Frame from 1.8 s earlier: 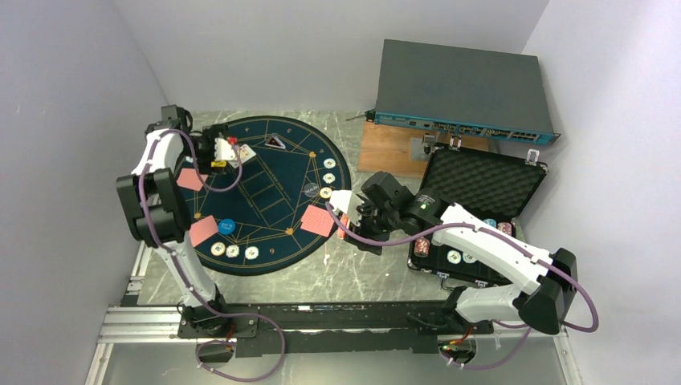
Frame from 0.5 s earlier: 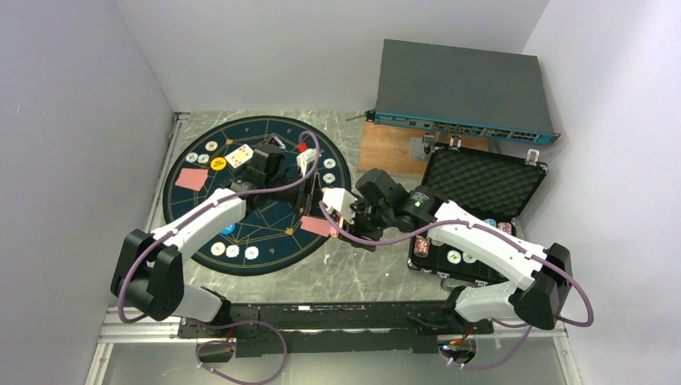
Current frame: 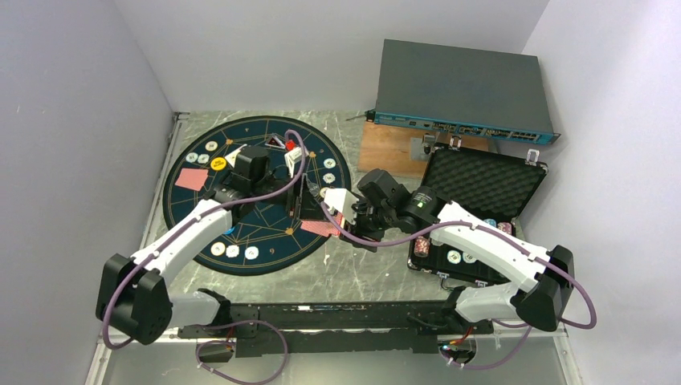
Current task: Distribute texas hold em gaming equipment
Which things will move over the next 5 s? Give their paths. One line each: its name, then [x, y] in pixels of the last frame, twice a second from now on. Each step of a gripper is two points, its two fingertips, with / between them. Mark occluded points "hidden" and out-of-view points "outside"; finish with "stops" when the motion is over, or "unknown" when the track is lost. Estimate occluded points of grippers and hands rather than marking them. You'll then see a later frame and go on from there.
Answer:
black-suit number card: [339, 222] [339, 222] [311, 208] [276, 182] [256, 164] [249, 168] [243, 170] hidden hidden [243, 170] hidden
robot's left gripper: [324, 213]/[331, 218] [332, 216]/[335, 217] [309, 210]/[309, 210] [258, 176]/[258, 176] [252, 158]/[252, 158] [245, 170]/[245, 171] [230, 169]/[225, 188] [235, 134]/[243, 165] [310, 193]/[321, 200] [331, 212]/[338, 216] [322, 205]/[328, 209]

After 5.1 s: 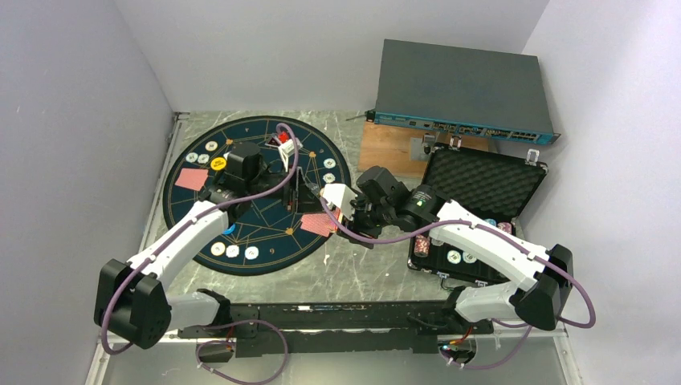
court playing card: [336, 218] [334, 217] [304, 194] [272, 174] [260, 173] [259, 180] [257, 182] [257, 182] hidden hidden hidden
robot's left gripper: [324, 203]/[330, 209] [331, 213]/[332, 214] [298, 197]/[298, 197] [257, 158]/[257, 158] [256, 170]/[256, 170] [252, 182]/[248, 193] [239, 167]/[233, 195] [269, 163]/[283, 175] [330, 197]/[338, 204] [331, 207]/[337, 211] [324, 199]/[331, 207]

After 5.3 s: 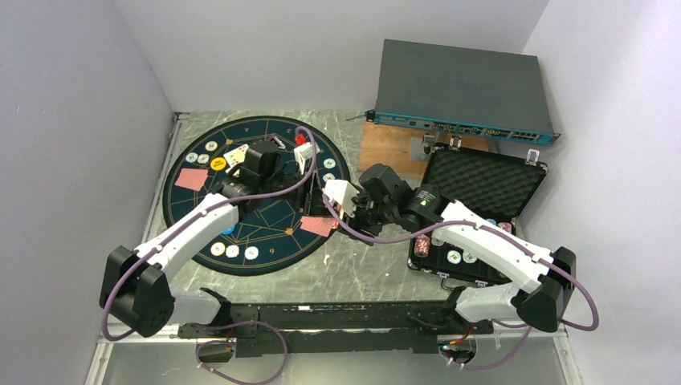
red-backed playing card: [333, 213] [308, 202] [282, 200] [272, 196] stops
robot's left gripper: [332, 207]/[338, 213] [312, 203]/[312, 203] [275, 198]/[275, 198] [265, 194]/[265, 194] [240, 200]/[255, 187] [301, 209]/[312, 206] [328, 222]/[334, 225] [322, 213]/[326, 214] [324, 211]/[332, 215] [323, 212]/[325, 213] [326, 210]/[331, 212]

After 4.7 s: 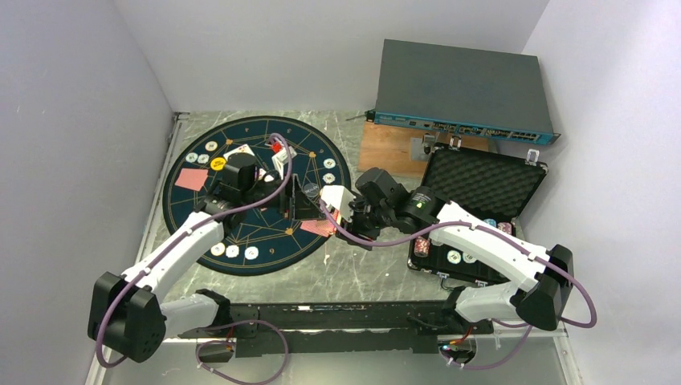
red-backed playing card: [335, 219] [319, 214] [287, 208] [281, 215] [277, 219] stops
red and yellow card box: [337, 220] [337, 220] [338, 220] [338, 219] [337, 217] [330, 215] [321, 212] [282, 195] [228, 199] stops
robot's left gripper: [318, 211]/[326, 215] [316, 206]/[316, 206] [271, 211]/[271, 211] [266, 216]/[270, 212] [253, 197]/[271, 189] [308, 205]/[313, 212] [325, 212]/[326, 212] [256, 188]/[257, 187] [222, 201]/[223, 200] [213, 200]/[220, 199] [197, 156]/[219, 165]
robot's right gripper: [349, 242]/[353, 219] [350, 242]/[355, 219] [350, 240]/[354, 216] [350, 240]/[354, 217] [341, 235]/[347, 211] [331, 232]/[336, 209] [328, 231]/[334, 208] [327, 225]/[338, 190] [334, 224]/[346, 190] [335, 224]/[347, 191] [342, 223]/[355, 190]

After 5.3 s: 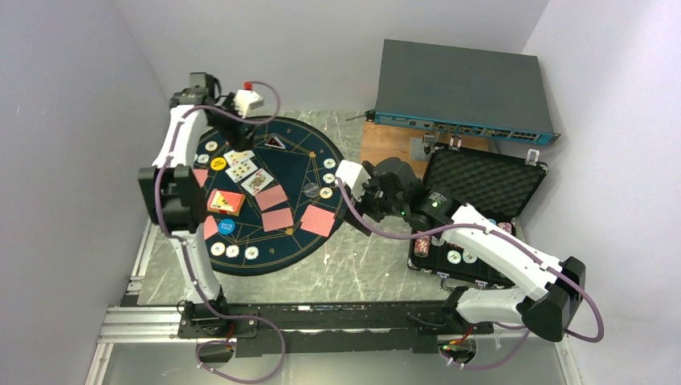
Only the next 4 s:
dark triangular poker marker: [275, 143] [275, 143] [275, 143] [275, 143] [273, 137] [252, 210] [252, 229] stops
robot's left gripper: [238, 129]/[252, 148] [259, 126]/[262, 149] [274, 127]/[275, 150] [277, 137]/[277, 147] [274, 138]/[274, 139] [254, 207]/[254, 207] [251, 232]/[251, 232] [249, 224]/[249, 240] [241, 188]/[246, 219]
robot's right gripper: [349, 220]/[363, 189] [356, 221]/[370, 190] [357, 222]/[371, 191] [361, 223]/[376, 192] stops

